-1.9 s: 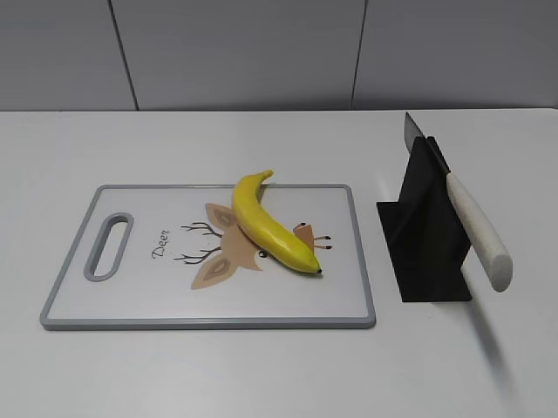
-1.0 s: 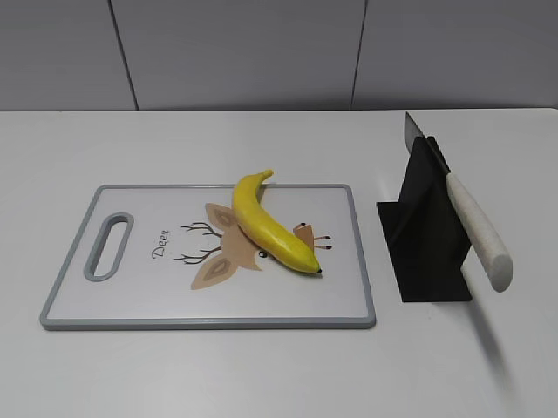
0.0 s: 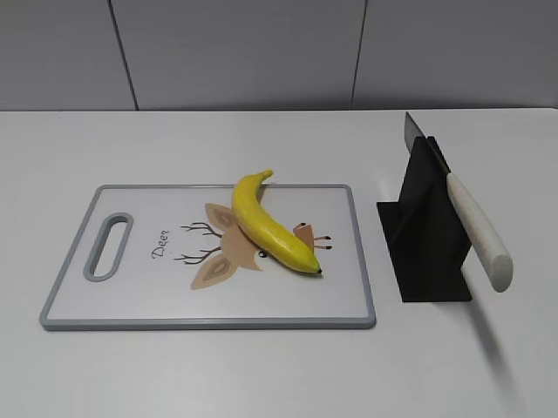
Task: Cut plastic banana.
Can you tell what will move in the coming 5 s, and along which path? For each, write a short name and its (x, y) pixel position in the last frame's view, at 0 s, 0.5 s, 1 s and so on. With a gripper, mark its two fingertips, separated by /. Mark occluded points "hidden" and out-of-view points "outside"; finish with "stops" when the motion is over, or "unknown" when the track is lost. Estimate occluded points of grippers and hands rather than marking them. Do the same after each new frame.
knife with white handle: (456, 199) (456, 199) (456, 199) (456, 199) (456, 199) (458, 199) (467, 176) (455, 128) (400, 97) (332, 113) (310, 119)
robot's left gripper: outside outside outside outside outside outside outside outside outside outside (150, 83)/(153, 129)
robot's right gripper: outside outside outside (476, 227)/(537, 216) (450, 271)/(509, 262) (466, 267)/(487, 264) (477, 236)/(498, 233) (480, 162)/(498, 158) (462, 140)/(472, 129) (406, 153)/(407, 140) (374, 146)/(373, 133)

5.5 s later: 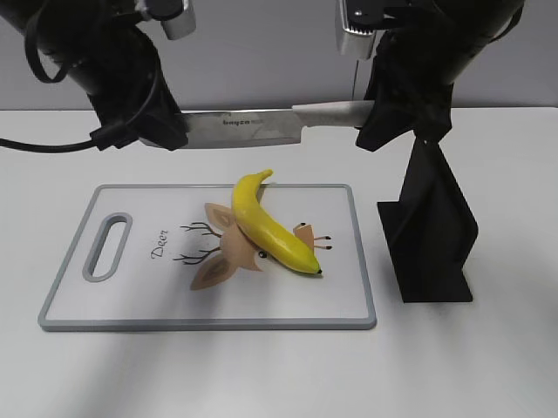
knife with white handle: (289, 125) (287, 154) (286, 185) (287, 205) (285, 205) (296, 176) (334, 141) (386, 94) (450, 92) (483, 117) (482, 155)
robot's left gripper: (181, 124)/(181, 146) (183, 155)/(183, 156) (209, 215)/(209, 216) (217, 222)/(217, 223) (215, 221)/(215, 221) (211, 176)/(209, 197) (197, 79)/(206, 128) (98, 20)/(135, 58) outside outside outside
robot's right gripper: (361, 146)/(360, 133) (352, 163)/(351, 151) (358, 225)/(357, 215) (359, 232)/(357, 221) (358, 229)/(357, 219) (362, 200)/(361, 190) (398, 169)/(398, 158) (436, 117)/(445, 108) (501, 114)/(519, 109) (505, 190)/(525, 189) (485, 190)/(507, 189)

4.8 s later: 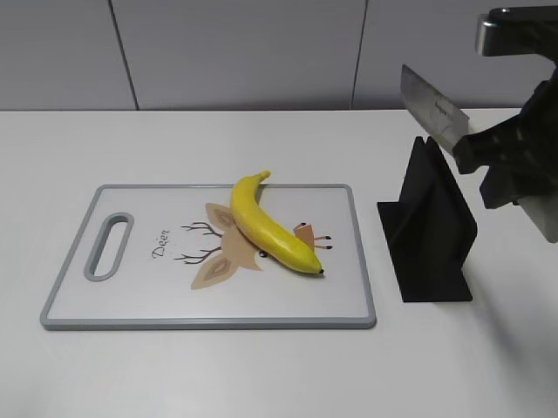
knife with white handle: (479, 151) (487, 163) (487, 184) (475, 201) (463, 206) stops
robot's right gripper: (492, 199)/(514, 198) (491, 214)/(513, 215) (489, 235)/(511, 236) (478, 253)/(499, 253) (465, 254)/(485, 254) (461, 258)/(482, 259) (427, 227)/(497, 226) (505, 210)/outside outside outside outside

